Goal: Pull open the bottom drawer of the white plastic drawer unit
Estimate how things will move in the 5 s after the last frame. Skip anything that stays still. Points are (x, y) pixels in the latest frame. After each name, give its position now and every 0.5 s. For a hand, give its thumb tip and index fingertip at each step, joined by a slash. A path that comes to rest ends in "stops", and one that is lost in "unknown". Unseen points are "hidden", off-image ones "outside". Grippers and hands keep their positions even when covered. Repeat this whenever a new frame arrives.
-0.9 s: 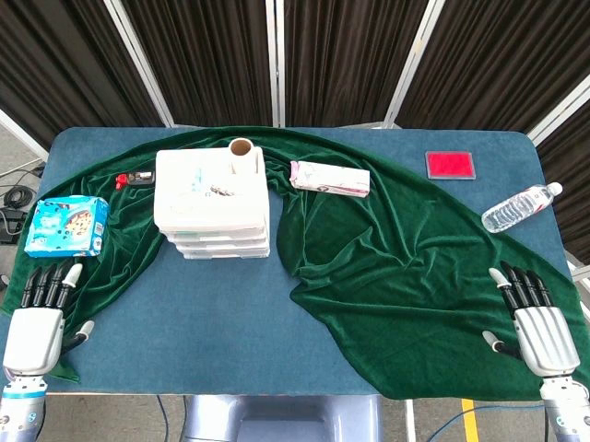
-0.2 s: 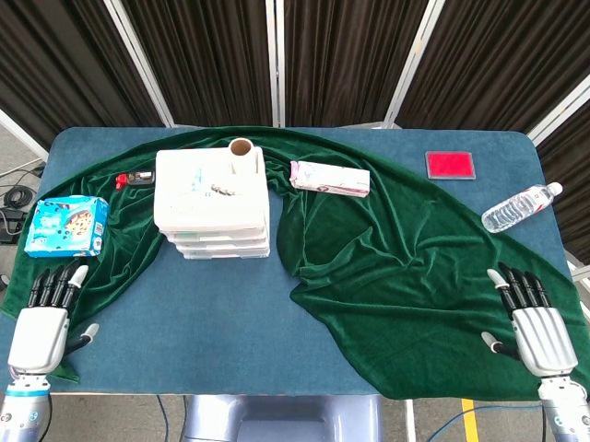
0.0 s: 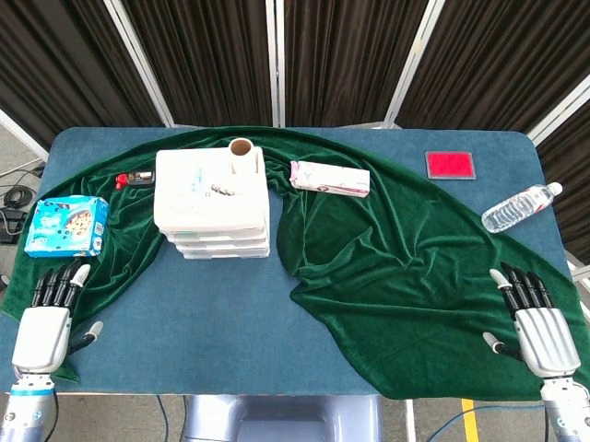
clear plastic drawer: (224, 223) (224, 223) (224, 223) (224, 223) (224, 223) (224, 223) (225, 224) (226, 227) (227, 236) stops
left robot hand: (100, 323)/(88, 265) (146, 311)/(144, 266) (195, 301)/(195, 264) (214, 292)/(214, 258) (227, 285)/(226, 257) (234, 285)/(233, 255) (238, 286)/(238, 256) (241, 290)/(242, 261) (238, 299)/(244, 272) (227, 308)/(231, 274) (216, 300)/(222, 262)
right robot hand: (485, 333)/(491, 270) (486, 334)/(493, 270) (490, 333)/(500, 269) stops

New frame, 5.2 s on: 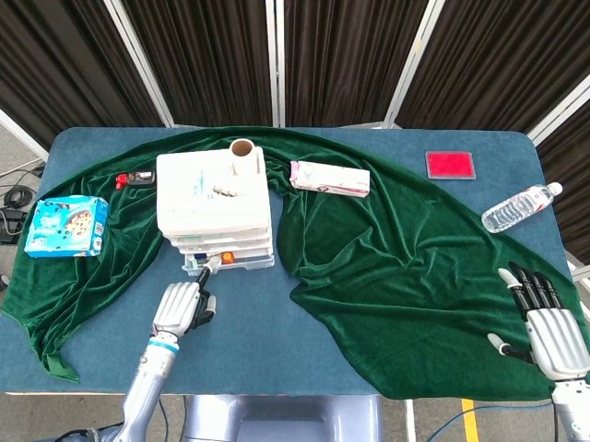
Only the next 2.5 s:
clear plastic drawer: (227, 236) (227, 236) (228, 245) (229, 259) stops
left robot hand: (213, 297)/(218, 259) (216, 292)/(219, 259) (217, 294)/(221, 272) (218, 306)/(222, 285) (218, 309)/(221, 288) (194, 313)/(195, 268)

